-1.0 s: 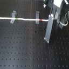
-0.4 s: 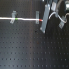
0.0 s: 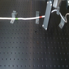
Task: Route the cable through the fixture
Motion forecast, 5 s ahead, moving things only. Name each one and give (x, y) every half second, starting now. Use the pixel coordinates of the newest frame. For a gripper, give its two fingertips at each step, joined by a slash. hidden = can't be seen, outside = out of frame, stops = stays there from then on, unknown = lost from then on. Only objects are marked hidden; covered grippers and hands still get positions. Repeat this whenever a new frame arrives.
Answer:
white cable: (38, 18) (38, 16) (39, 16) (39, 19) (39, 19) (39, 19) (39, 19) (39, 19) (39, 19) (38, 19) (38, 19)
robot gripper: (58, 15)/(59, 13) (61, 13)/(62, 11) (63, 13)/(64, 12) (62, 15)/(63, 13) (62, 15)/(63, 14) (61, 16)/(63, 14) (62, 16)/(63, 15) (61, 16)/(63, 15) (61, 16)/(63, 15) (59, 17)/(61, 16) (58, 18)/(59, 16)

